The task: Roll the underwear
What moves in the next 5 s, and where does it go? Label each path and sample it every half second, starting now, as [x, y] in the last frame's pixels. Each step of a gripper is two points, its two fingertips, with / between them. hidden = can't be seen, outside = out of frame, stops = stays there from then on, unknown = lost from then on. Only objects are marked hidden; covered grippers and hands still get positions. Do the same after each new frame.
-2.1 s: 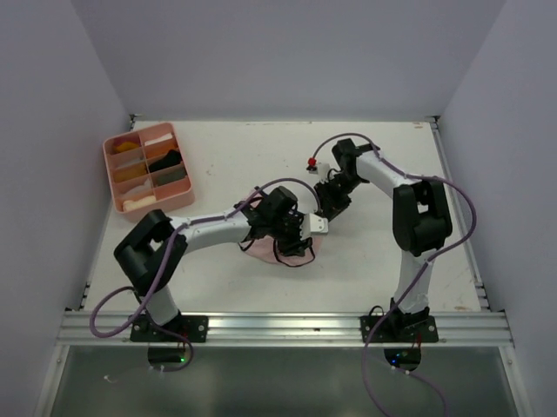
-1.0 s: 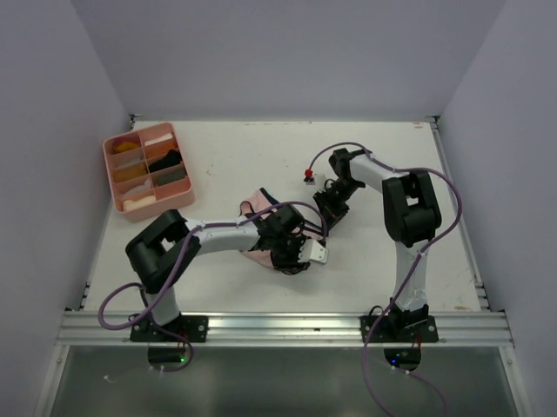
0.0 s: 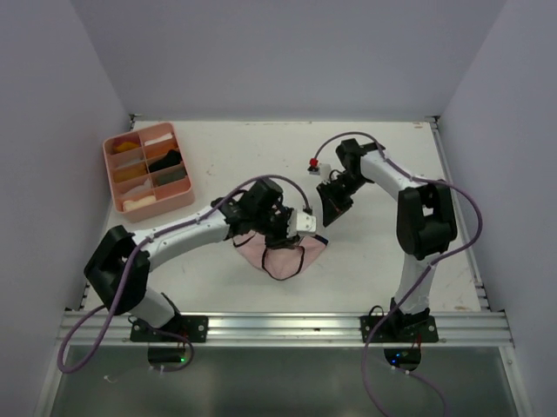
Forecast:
pink underwear with dark trim: [278, 237] [276, 239] [274, 229] [270, 208] [270, 208] [272, 214] [274, 217] [276, 219] [278, 222] [278, 225] [278, 228]
robot's left gripper: [294, 239]/[294, 247] [271, 207]/[276, 212] [262, 184]/[267, 186] [265, 167]/[271, 174] [260, 201]/[267, 207] [268, 202]/[274, 206] [264, 203]/[268, 208] [256, 221]/[260, 223] [249, 211]/[253, 219] [281, 243]/[278, 257] [290, 254]/[285, 266]
robot's right gripper: [324, 225]/[324, 225] [314, 249]/[314, 249] [312, 258]/[313, 258] [293, 218]/[294, 216] [289, 226]/[290, 226] [284, 247]/[287, 247] [278, 207]/[280, 207] [284, 231]/[286, 231] [287, 212]/[290, 212] [282, 207]/[284, 207] [280, 213]/[283, 213]

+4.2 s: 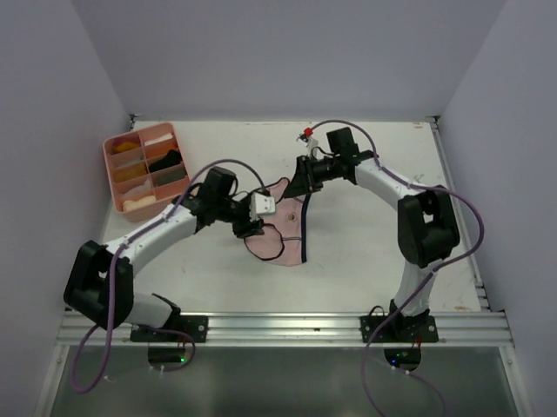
pink underwear with dark trim: [278, 223] [278, 226] [278, 229] [279, 231] [281, 233] [282, 234] [282, 234] [282, 234] [282, 234] [282, 235] [281, 247]
robot's left gripper: [263, 218]/[264, 233] [287, 249]/[282, 263] [288, 258]/[286, 265] [286, 268]/[281, 283] [266, 258]/[264, 270] [255, 257]/[253, 269] [248, 253]/[245, 267] [260, 268]/[255, 277] [264, 266]/[259, 272] [259, 271]/[259, 271] [258, 286]/[258, 286]
robot's right gripper: [284, 196]/[287, 196] [281, 211]/[284, 211] [280, 214]/[283, 214] [312, 210]/[318, 205] [326, 265]/[326, 254] [303, 270]/[301, 260] [307, 279]/[304, 268] [305, 290]/[299, 280] [299, 282]/[296, 279] [299, 280]/[299, 280] [302, 287]/[302, 287]

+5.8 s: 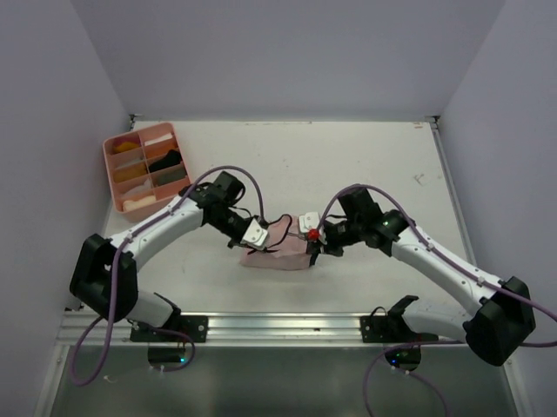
pink underwear with dark trim: [279, 245] [282, 238] [285, 227] [289, 224] [288, 222] stops
robot's left gripper: [266, 252]/[266, 252] [273, 230]/[273, 230] [283, 209]/[283, 209] [289, 200]/[289, 200] [289, 197]/[289, 202] [288, 191]/[285, 201] [303, 201]/[297, 211] [302, 207]/[298, 213] [301, 212]/[301, 212] [306, 201]/[306, 201] [308, 199]/[308, 199]
robot's right gripper: [306, 252]/[306, 252] [309, 238]/[309, 238] [309, 219]/[309, 219] [315, 219]/[315, 219] [315, 222]/[317, 220] [305, 197]/[307, 197] [301, 206]/[302, 206] [301, 207]/[301, 207] stops

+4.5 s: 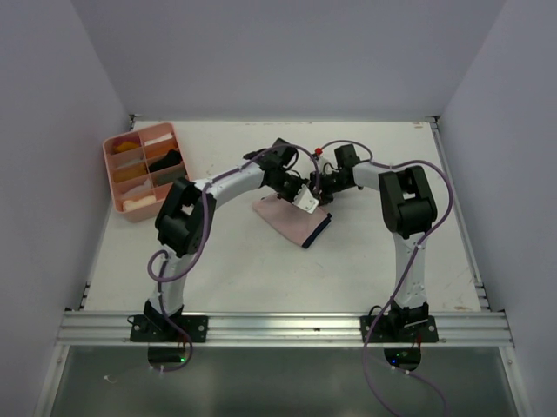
robot's left gripper: [307, 200]/[307, 200] [308, 200]/[308, 200] [307, 199]/[307, 199] [306, 199]/[306, 199] [309, 195]/[309, 195] [309, 201]/[309, 201] [311, 197]/[308, 203] [312, 174]/[308, 189] [278, 163]/[284, 180] [284, 195]/[290, 199] [273, 177]/[282, 182]
robot's right gripper: [300, 208]/[301, 208] [301, 210]/[302, 210] [303, 202]/[304, 202] [309, 203]/[310, 203] [310, 208]/[310, 208] [312, 207]/[313, 207] [320, 191]/[324, 191] [318, 185]/[321, 185] [308, 214]/[310, 215] [312, 229]/[315, 230] [309, 221]/[318, 223]

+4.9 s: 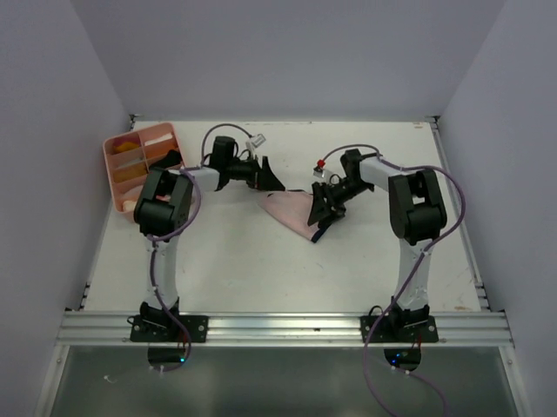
robot's left gripper: [276, 184]/[285, 188] [272, 180]/[282, 183] [284, 200]/[295, 197] [276, 199]/[286, 194] [276, 191]/[284, 187] [273, 212]/[283, 207] [274, 194]/[282, 193] [277, 196]/[284, 191] [272, 201]/[282, 195] [282, 189]/[289, 184] [285, 193]/[293, 186]
robot's right gripper: [309, 224]/[318, 226] [293, 227]/[302, 229] [285, 222]/[295, 230] [288, 223]/[296, 232] [287, 221]/[294, 228] [289, 235]/[296, 243] [287, 221]/[292, 225] [293, 201]/[298, 214] [297, 199]/[300, 213] [295, 187]/[300, 197] [295, 199]/[301, 210]

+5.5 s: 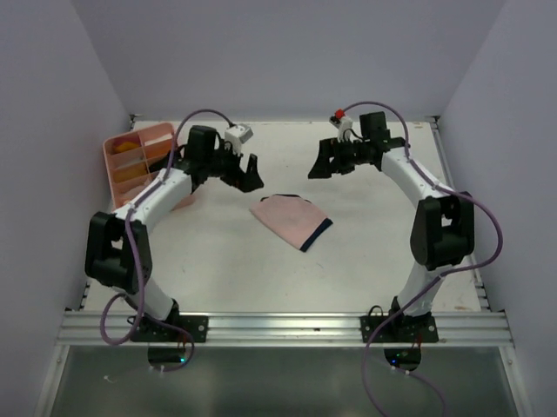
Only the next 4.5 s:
pink underwear with dark trim: [292, 222] [293, 222] [295, 223] [297, 221] [299, 217] [299, 217] [298, 224] [298, 225] [301, 211] [302, 206]
robot's left gripper: [244, 173]/[263, 185] [224, 200]/[241, 223] [236, 199]/[253, 220] [254, 160]/[272, 177] [237, 166]/[257, 183] [251, 215]/[260, 239] [287, 256]/[282, 284] [282, 257]/[279, 281] [270, 203]/[274, 224] [247, 185]/[256, 206]
robot's right gripper: [309, 176]/[325, 172] [329, 206]/[344, 194] [326, 217]/[340, 202] [319, 250]/[333, 235] [319, 196]/[337, 186] [300, 198]/[316, 198] [301, 219]/[318, 221] [306, 208]/[324, 208] [304, 184]/[322, 180] [300, 180]/[318, 178]

